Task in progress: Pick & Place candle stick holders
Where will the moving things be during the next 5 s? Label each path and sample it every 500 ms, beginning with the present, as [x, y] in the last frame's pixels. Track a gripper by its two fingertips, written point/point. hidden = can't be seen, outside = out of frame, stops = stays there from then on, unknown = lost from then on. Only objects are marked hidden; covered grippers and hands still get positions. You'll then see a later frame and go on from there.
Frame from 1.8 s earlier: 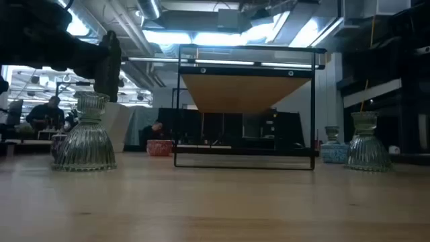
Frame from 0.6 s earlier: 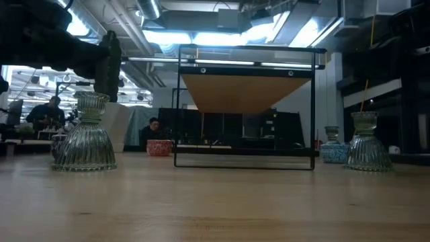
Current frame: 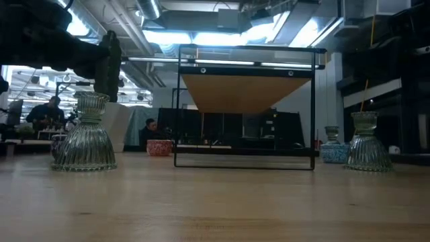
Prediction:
robot's right gripper: [346, 52]/[346, 52] [346, 49]/[346, 49] [346, 40]/[346, 40] [350, 20]/[350, 20] outside outside outside outside outside outside [334, 9]/[334, 9]

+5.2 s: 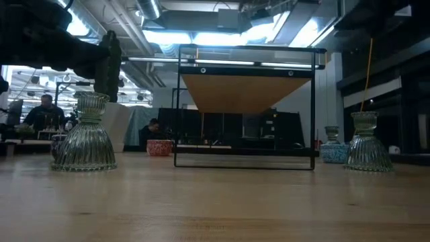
robot's right gripper: [337, 28]/[337, 28] [339, 61]/[339, 61] [338, 78]/[339, 78] [346, 90]/[347, 90] [346, 99]/[347, 99] [337, 107]/[343, 107] [328, 112]/[341, 112] [327, 118]/[341, 117] [327, 128]/[342, 126] [326, 134]/[341, 132] [327, 133]/[337, 132]

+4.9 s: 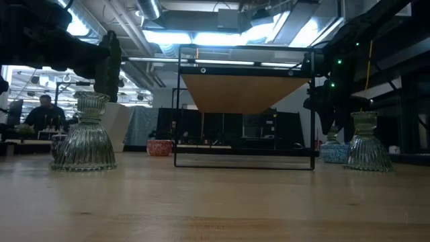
ribbed glass candlestick holder: [332, 143] [332, 143] [332, 142] [331, 130] [326, 107] [320, 88] [308, 77] [286, 74] [268, 76] [261, 81] hidden
robot's right gripper: [326, 133]/[338, 132] [327, 133]/[337, 132] [327, 133]/[338, 132] [326, 119]/[335, 118] [318, 94]/[327, 94] [316, 74]/[325, 74] [307, 66]/[314, 67] [282, 60]/[287, 62] [262, 63]/[267, 65] [251, 74]/[257, 75] [246, 81]/[252, 82]

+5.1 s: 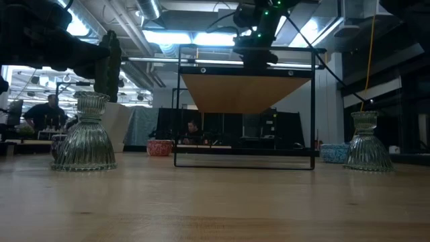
robot's right gripper: [246, 81]/[252, 82] [245, 81]/[251, 82] [243, 80]/[250, 81] [239, 78]/[247, 79] [242, 69]/[250, 70] [255, 61]/[262, 63] [261, 56]/[267, 58] [262, 54]/[267, 56] [263, 59]/[268, 61] [267, 75]/[270, 75] [265, 86]/[266, 86]

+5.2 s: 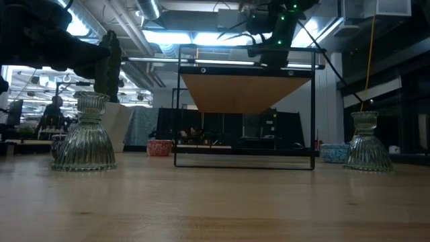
robot's right gripper: [268, 91]/[269, 91] [263, 90]/[263, 89] [261, 90]/[261, 90] [256, 97]/[257, 97] [246, 95]/[247, 95] [240, 91]/[241, 91] [234, 91]/[234, 91] [227, 85]/[227, 85] [227, 85]/[228, 85] [238, 73]/[238, 74] [260, 71]/[261, 72]

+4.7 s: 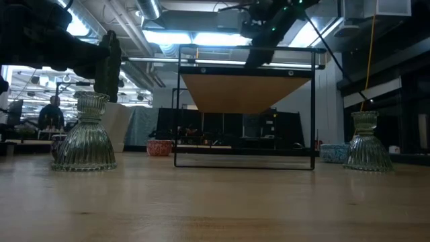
robot's right gripper: [245, 70]/[245, 71] [274, 67]/[274, 68] [301, 69]/[301, 70] [333, 65]/[331, 66] [358, 47]/[351, 52] [383, 54]/[361, 63] [382, 81]/[355, 89] [383, 86]/[351, 96] [382, 100]/[350, 108] [382, 119]/[352, 124] [376, 120]/[353, 124]

